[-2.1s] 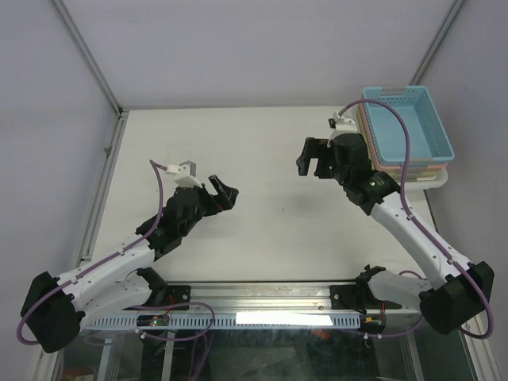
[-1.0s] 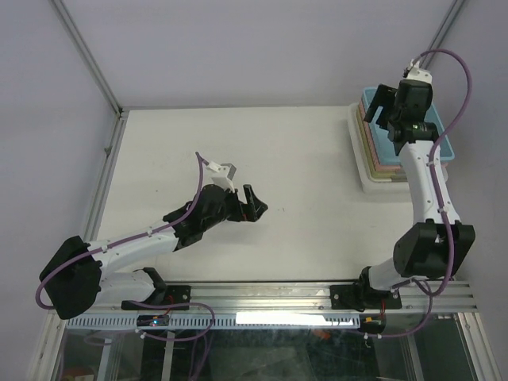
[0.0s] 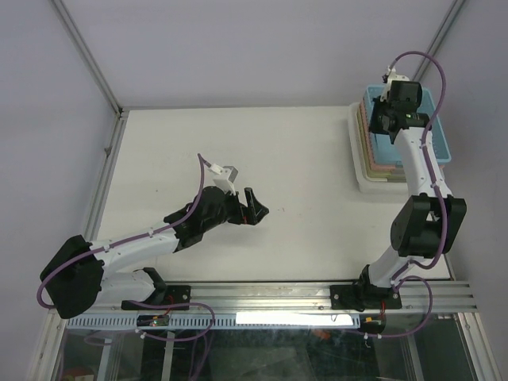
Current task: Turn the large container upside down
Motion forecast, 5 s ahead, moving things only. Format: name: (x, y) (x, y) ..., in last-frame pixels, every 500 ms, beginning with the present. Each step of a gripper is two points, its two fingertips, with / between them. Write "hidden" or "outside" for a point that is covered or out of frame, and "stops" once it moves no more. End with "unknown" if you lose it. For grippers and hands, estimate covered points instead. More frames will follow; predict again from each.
blue perforated basket: (406, 128) (381, 113) (319, 92) (242, 144) (214, 157) (223, 167) (232, 171) (234, 177) stops
robot's left gripper: (245, 206)/(267, 209) (244, 203)/(266, 204) (198, 168)/(218, 157) (168, 174)/(186, 155) (159, 175)/(177, 156) (160, 175)/(178, 156) (171, 175)/(190, 157) (180, 175)/(201, 159) (208, 184)/(233, 176) (269, 170)/(298, 170) (283, 190)/(311, 194)
robot's right gripper: (374, 126)/(374, 126) (387, 95)/(387, 95) (325, 92)/(325, 92) (247, 131)/(247, 131) (220, 138)/(220, 138) (236, 147)/(236, 147) (257, 156)/(258, 164) (268, 161)/(280, 174) (281, 167)/(300, 175) (363, 150)/(393, 163) (374, 134)/(401, 148)

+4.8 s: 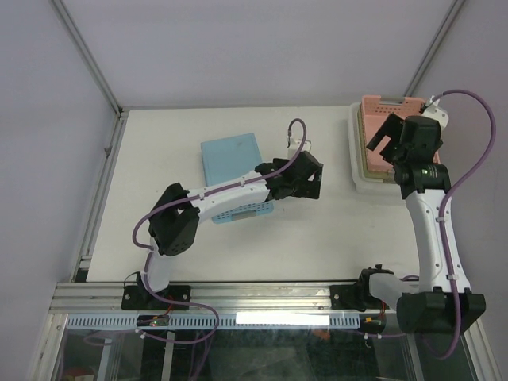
blue perforated basket: (237, 178) (237, 178) (227, 174) (206, 163) (194, 160) (191, 160) (176, 155) (173, 152) stops
pink perforated basket: (398, 137) (398, 137) (398, 137) (398, 136) (401, 132) (402, 113) (355, 107) (311, 137) (282, 153) (251, 153) (258, 158)
robot's left gripper: (285, 186)/(313, 189) (280, 197)/(307, 202) (273, 205)/(300, 208) (241, 185)/(266, 181) (226, 175)/(250, 170) (234, 178)/(259, 175) (210, 167)/(234, 160) (197, 145)/(220, 137) (189, 134)/(214, 125) (183, 134)/(208, 124) (184, 137)/(209, 127)
robot's right gripper: (377, 140)/(405, 156) (363, 134)/(385, 141) (360, 140)/(372, 142) (365, 140)/(367, 141) (375, 134)/(376, 134) (393, 111)/(394, 111) (365, 106)/(365, 106) (317, 133)/(318, 134) (297, 141)/(297, 141) (262, 137)/(262, 138) (276, 148)/(275, 149)

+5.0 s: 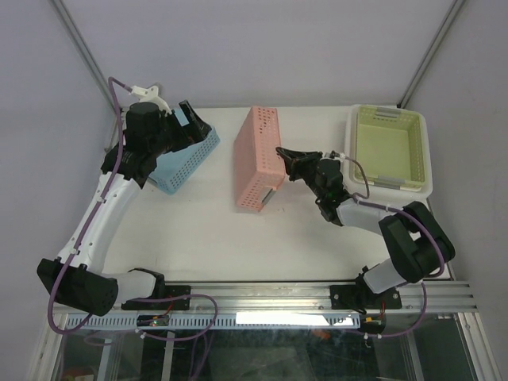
blue perforated basket: (172, 152) (172, 152) (172, 152) (172, 152) (171, 151) (168, 149) (167, 149) (154, 146) (133, 147) stops
pink perforated basket: (259, 159) (257, 170) (260, 177) (259, 180) (231, 167) (226, 165) (225, 164) (212, 156) (191, 149) stops
robot's left gripper: (184, 137)/(209, 127) (188, 143)/(213, 134) (195, 147)/(219, 138) (196, 158)/(221, 150) (167, 158)/(194, 145) (201, 154)/(230, 150) (269, 161)/(295, 162) (250, 144)/(274, 142) (229, 129)/(252, 123) (233, 122)/(256, 117) (259, 120)/(286, 122)
robot's right gripper: (277, 149)/(277, 150) (287, 159)/(286, 175) (291, 158)/(301, 182) (286, 184)/(307, 196) (226, 187)/(245, 190) (272, 172)/(294, 177) (329, 157)/(355, 165) (338, 165)/(366, 173) (337, 169)/(365, 178) (337, 167)/(366, 176) (350, 141)/(374, 152)

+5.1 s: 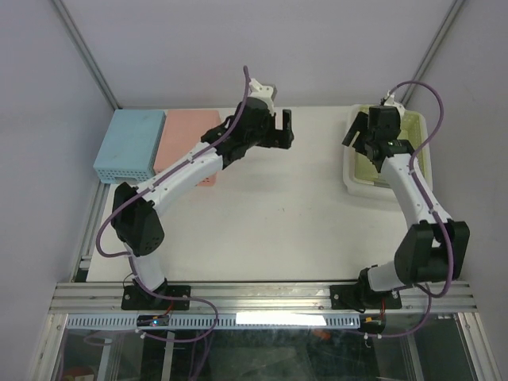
green perforated basket: (389, 148) (389, 148) (393, 141) (392, 121) (368, 111) (257, 120) (248, 136) (256, 143) (264, 158) (271, 161) (271, 161)
white perforated basket: (388, 150) (387, 150) (382, 148) (373, 144) stops
robot's left gripper: (264, 133)/(291, 136) (282, 190)/(308, 195) (285, 191)/(311, 195) (286, 191)/(313, 195) (249, 170)/(273, 166) (197, 159)/(219, 142) (173, 170)/(191, 147) (175, 170)/(193, 148) (187, 172)/(207, 152) (200, 173)/(222, 158) (204, 177)/(228, 164)
robot's right gripper: (350, 140)/(372, 149) (360, 140)/(362, 141) (375, 129)/(375, 129) (391, 113)/(391, 113) (398, 89)/(398, 89) (274, 107)/(274, 107) (261, 122)/(261, 122) (278, 131)/(278, 131) (292, 137)/(300, 150) (292, 139)/(315, 149) (285, 179)/(308, 181)

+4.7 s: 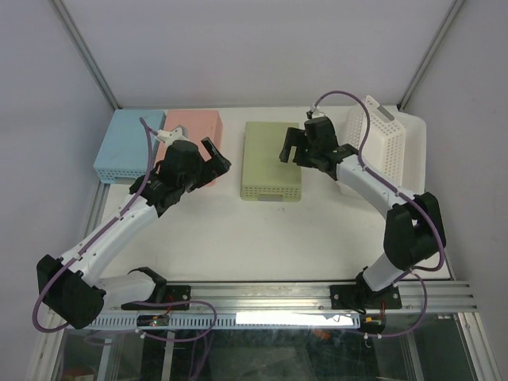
green perforated basket: (271, 161) (271, 161) (270, 158) (268, 153) (263, 146) (256, 144) (247, 142) stops
robot's left gripper: (205, 176)/(228, 163) (204, 178)/(228, 165) (203, 181)/(227, 169) (203, 180)/(227, 169) (203, 180)/(227, 169) (204, 181)/(228, 170) (204, 182)/(228, 172) (200, 188)/(224, 176) (191, 188)/(213, 172) (204, 178)/(224, 164) (208, 171)/(228, 158)
robot's right gripper: (282, 156)/(305, 160) (288, 184)/(311, 185) (291, 192)/(312, 190) (276, 173)/(291, 172) (281, 151)/(300, 153) (273, 140)/(290, 147) (256, 135)/(271, 140) (264, 136)/(282, 142) (302, 120)/(326, 125) (352, 130)/(377, 141) (363, 138)/(377, 146)

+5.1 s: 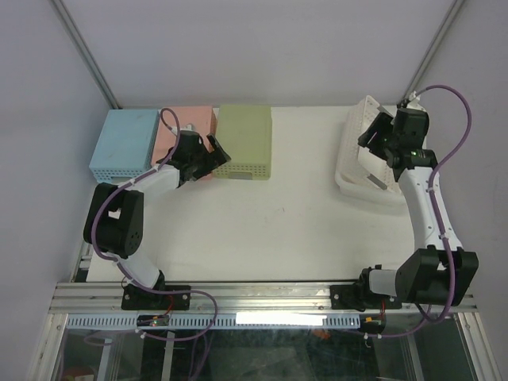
white perforated basket: (372, 144) (372, 144) (369, 141) (317, 136) (286, 143) (300, 158) (301, 170) (300, 185) stops
robot's left gripper: (209, 170)/(229, 158) (208, 161)/(228, 149) (217, 163)/(237, 153) (209, 153)/(229, 143) (199, 154)/(221, 145) (203, 160)/(225, 152) (208, 162)/(229, 155) (212, 165)/(233, 157) stops
robot's right gripper: (361, 139)/(376, 147) (358, 137)/(369, 144) (359, 136)/(359, 136) (340, 103)/(340, 103) (294, 140)/(294, 140) (311, 157)/(311, 158) (316, 163)/(316, 163) (317, 176)/(317, 176) (319, 183)/(317, 186) (319, 182)/(316, 193) (325, 180)/(327, 203)

